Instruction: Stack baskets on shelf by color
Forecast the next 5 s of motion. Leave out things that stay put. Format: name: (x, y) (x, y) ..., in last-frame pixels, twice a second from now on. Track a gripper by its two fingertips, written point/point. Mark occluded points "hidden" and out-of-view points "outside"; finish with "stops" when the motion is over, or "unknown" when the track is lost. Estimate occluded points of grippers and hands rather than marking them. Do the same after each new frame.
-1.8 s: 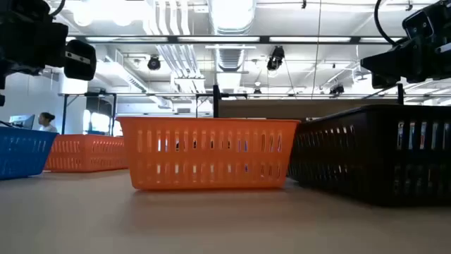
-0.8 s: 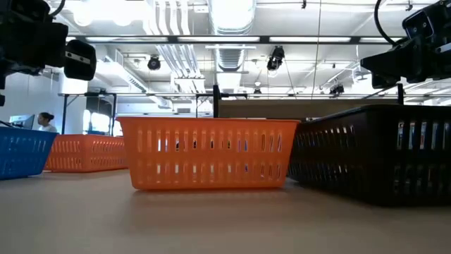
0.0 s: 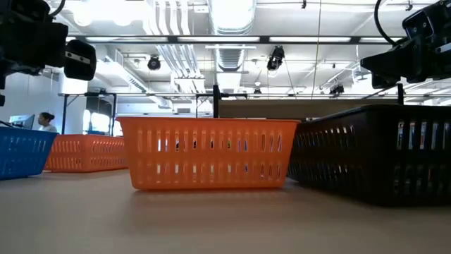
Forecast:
robot's left gripper: (64, 38)/(64, 38) (71, 39)/(71, 39) outside (129, 34)/(129, 34) (134, 61)/(135, 61) (133, 122)/(141, 123) (130, 145)/(141, 146) (128, 128)/(138, 125) (140, 134)/(151, 131) (152, 129)/(162, 126) (127, 135)/(132, 135)

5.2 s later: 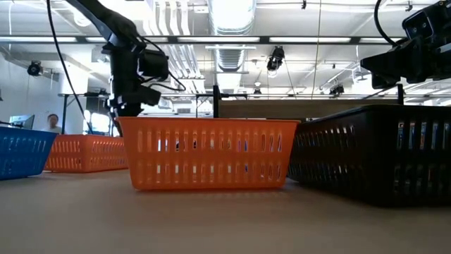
blue slotted basket: hidden hidden hidden hidden hidden hidden hidden (195, 60) (232, 79) (241, 87) (242, 88)
robot's left gripper: (124, 139)/(127, 139) (108, 135)/(105, 136) (113, 144)/(107, 147) (132, 140)/(132, 140) (137, 128)/(134, 129) (136, 141)/(132, 145) (135, 132)/(135, 132) (202, 27)/(202, 27) (229, 74)/(229, 74) (224, 83)/(225, 84) (228, 56)/(230, 55)

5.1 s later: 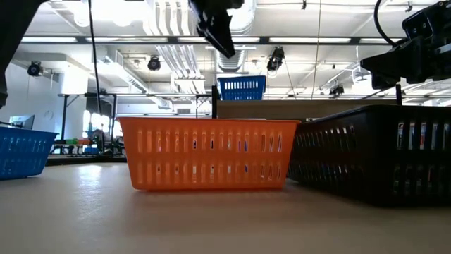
robot's left gripper: (229, 59)/(232, 57) (232, 79)/(234, 78) (237, 79)/(237, 79) (239, 76)/(239, 76) (219, 68)/(222, 65) (214, 61)/(217, 56) (196, 70)/(196, 63) (216, 74)/(218, 67) (219, 79)/(222, 76) stops
robot's right gripper: (366, 70)/(365, 70) (366, 70)/(365, 70) (366, 70)/(365, 70) (366, 70)/(365, 70) (366, 70)/(366, 70) (366, 70)/(366, 70) (362, 47)/(362, 47) outside (372, 66)/(371, 69) (393, 90)/(385, 105) (419, 138)/(406, 140)

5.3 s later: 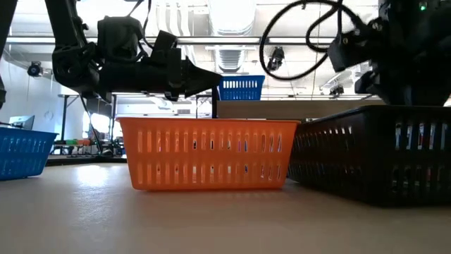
black slotted basket: hidden hidden hidden hidden hidden hidden (305, 76) (299, 83) (293, 91) stops
robot's right gripper: (412, 126)/(402, 129) (384, 116)/(379, 118) (387, 120)/(382, 122) (391, 110)/(380, 117) (404, 138)/(400, 139) (341, 54)/(341, 54) (292, 66)/(292, 66) (283, 79)/(282, 79) (289, 49)/(289, 51) (319, 59)/(317, 65) (429, 61)/(423, 76)

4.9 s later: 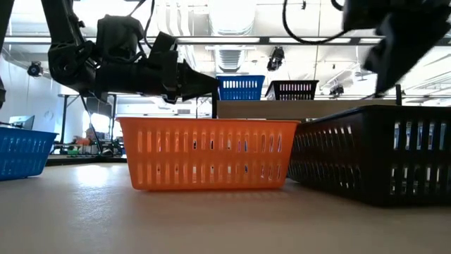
orange slotted basket: hidden hidden hidden hidden (400, 67) (354, 81) (345, 86) (345, 90) stops
robot's left gripper: (218, 87)/(220, 83) (218, 86)/(221, 84) (219, 84)/(221, 83) (219, 85)/(222, 83) (219, 86)/(221, 84) (219, 86)/(221, 84) (218, 87)/(221, 84) (218, 87)/(221, 84) (220, 84)/(223, 80) (222, 84)/(225, 80) (221, 96)/(224, 91)
robot's right gripper: (389, 77)/(383, 87) outside outside outside (376, 31)/(376, 31) (351, 72)/(351, 72) (349, 81)/(347, 81) (346, 50)/(346, 55) (329, 38)/(327, 44) (329, 61)/(324, 65) (435, 70)/(414, 79)

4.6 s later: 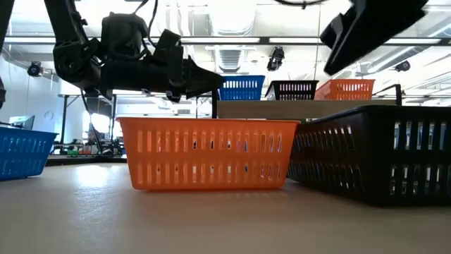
black slotted basket: (381, 155) (381, 155) (381, 155) (381, 155) (386, 44) (317, 0) (298, 43) (291, 68) (292, 82) (294, 91) (290, 93)
robot's left gripper: (222, 84)/(225, 80) (221, 99)/(223, 94) (221, 102)/(222, 97) (221, 102)/(222, 97) (221, 102)/(222, 97) (221, 100)/(222, 97) (229, 82)/(231, 81) stops
robot's right gripper: (338, 54)/(332, 60) outside/(439, 90) outside/(423, 99) outside/(446, 163) outside (319, 8)/(319, 8) (300, 51)/(300, 51) (300, 72)/(300, 72) (304, 72)/(303, 71) (299, 84)/(296, 84) (295, 70)/(293, 71)

